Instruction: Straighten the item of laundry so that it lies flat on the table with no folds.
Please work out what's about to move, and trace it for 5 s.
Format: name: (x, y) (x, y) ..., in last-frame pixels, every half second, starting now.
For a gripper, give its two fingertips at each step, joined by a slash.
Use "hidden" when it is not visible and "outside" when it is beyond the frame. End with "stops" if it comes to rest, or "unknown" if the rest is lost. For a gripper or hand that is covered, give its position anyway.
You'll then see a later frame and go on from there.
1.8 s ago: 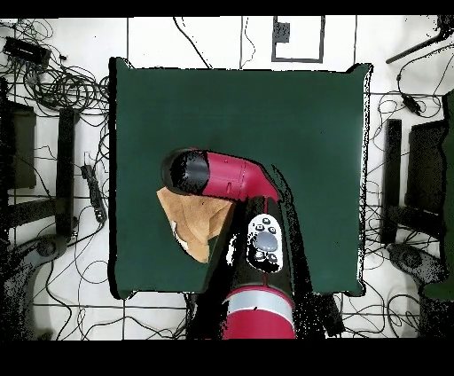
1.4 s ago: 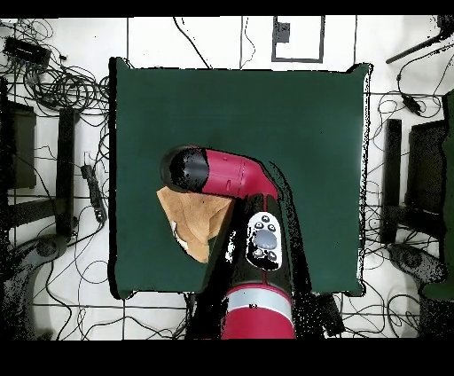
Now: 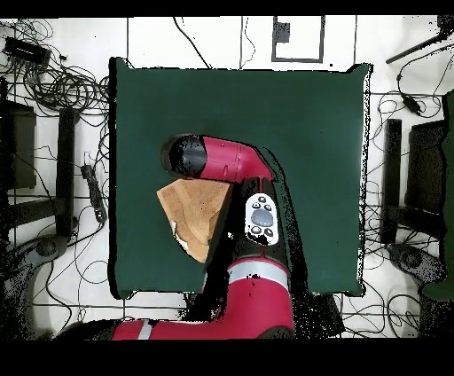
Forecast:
gripper: (194, 145)/(208, 148) (196, 146)/(211, 148) (202, 141)/(217, 144) (231, 132)/(246, 135) (238, 138)/(253, 141) (230, 139)/(245, 142) (224, 144)/(239, 146) (224, 151)/(238, 153) (224, 149)/(239, 151) (218, 145)/(233, 147) (218, 146)/(233, 148)

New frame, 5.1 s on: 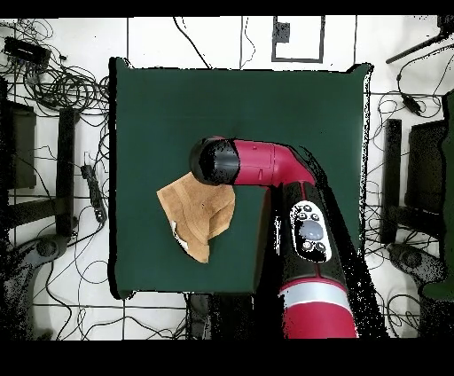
gripper: (218, 146)/(233, 148) (217, 148)/(232, 150) (216, 152)/(230, 154) (215, 153)/(229, 155) (214, 154)/(227, 155) (205, 154)/(219, 156) (203, 155)/(217, 156) (203, 157)/(217, 158) (202, 162)/(216, 163) (204, 165)/(218, 165) (204, 172)/(217, 172)

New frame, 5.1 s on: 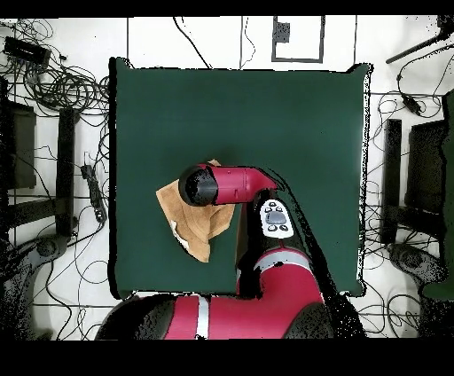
tan towel: (199, 206) (199, 206) (199, 205) (199, 204) (199, 204) (199, 203) (199, 201) (201, 195) (203, 189) (203, 184) (204, 181)
gripper: (204, 171)/(217, 171) (203, 171)/(217, 171) (204, 171)/(216, 171) (210, 171)/(210, 171) (210, 171)/(210, 171) (210, 170)/(210, 170) (211, 168)/(212, 168) (214, 161)/(214, 161) (216, 154)/(216, 154) (218, 148)/(218, 148) (219, 146)/(219, 146)

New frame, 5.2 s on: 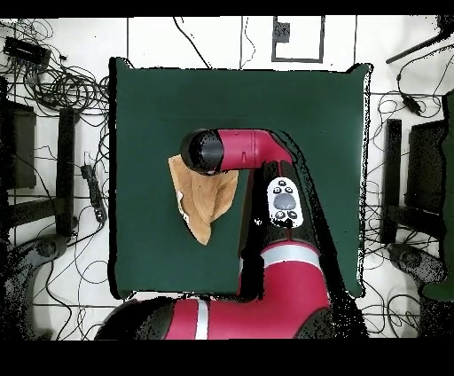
tan towel: (204, 181) (208, 177) (210, 173) (211, 172) stops
gripper: (219, 146)/(219, 146) (223, 137)/(223, 137) (227, 132)/(227, 132) (226, 132)/(226, 132) (225, 131)/(225, 131) (225, 130)/(226, 130) (225, 131)/(226, 131) (217, 134)/(232, 134) (217, 135)/(232, 135) (216, 135)/(231, 136) (212, 127)/(227, 128)

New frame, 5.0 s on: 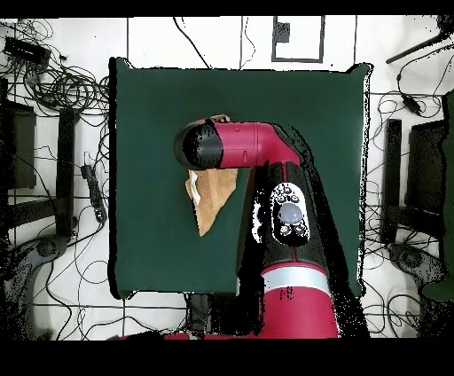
gripper: (212, 127)/(227, 128) (213, 119)/(229, 120) (215, 117)/(230, 117) (215, 120)/(230, 121) (215, 125)/(230, 126) (215, 129)/(229, 130) (216, 131)/(230, 132) (213, 130)/(227, 130) (213, 130)/(227, 131) (213, 128)/(227, 129) (214, 125)/(228, 126)

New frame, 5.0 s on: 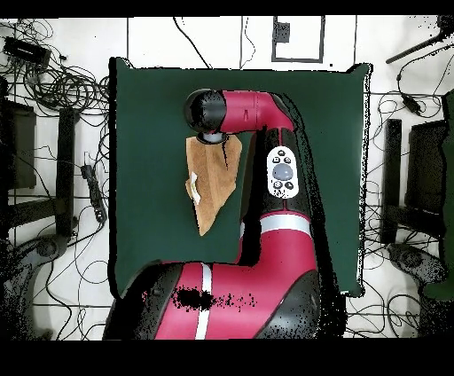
tan towel: (212, 170) (212, 170) (212, 170) (212, 170) (212, 170) (212, 170) (213, 168) (218, 163) (224, 158) (228, 156) (229, 155)
gripper: (214, 125)/(228, 126) (214, 125)/(228, 126) (214, 125)/(228, 126) (218, 123)/(228, 123) (223, 123)/(223, 123) (223, 123)/(223, 123) (230, 120)/(230, 120) (244, 116)/(244, 116) (257, 115)/(257, 115) (264, 116)/(264, 116) (267, 113)/(267, 113)

